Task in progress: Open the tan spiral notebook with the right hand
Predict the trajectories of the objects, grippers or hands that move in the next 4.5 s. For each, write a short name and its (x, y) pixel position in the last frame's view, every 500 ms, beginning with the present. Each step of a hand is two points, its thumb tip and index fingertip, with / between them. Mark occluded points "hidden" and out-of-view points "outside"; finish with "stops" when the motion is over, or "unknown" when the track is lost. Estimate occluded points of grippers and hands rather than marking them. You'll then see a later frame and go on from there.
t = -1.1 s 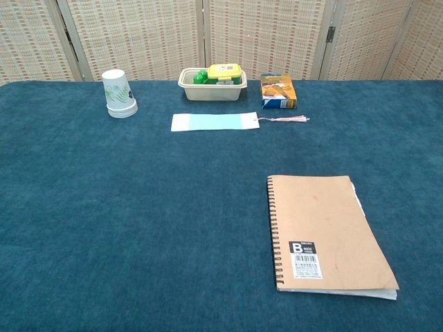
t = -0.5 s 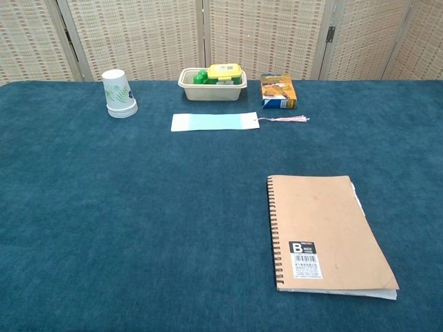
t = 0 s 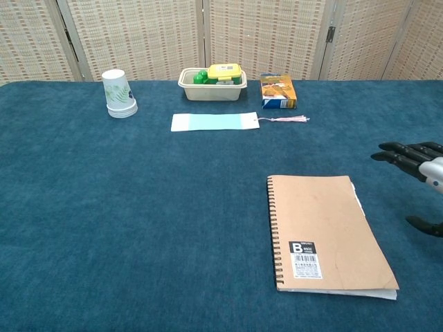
tan spiral notebook: (325, 236) (325, 236) (311, 235) (289, 233) (247, 229) (202, 232) (182, 241) (180, 248) stops
right five-fingered robot hand: (408, 219)/(372, 156) (374, 217)/(343, 160) (352, 212)/(323, 155) (328, 203)/(299, 147) (275, 180)/(243, 122) (180, 161)/(142, 104) (158, 149)/(118, 88) (192, 138)/(152, 71) outside outside

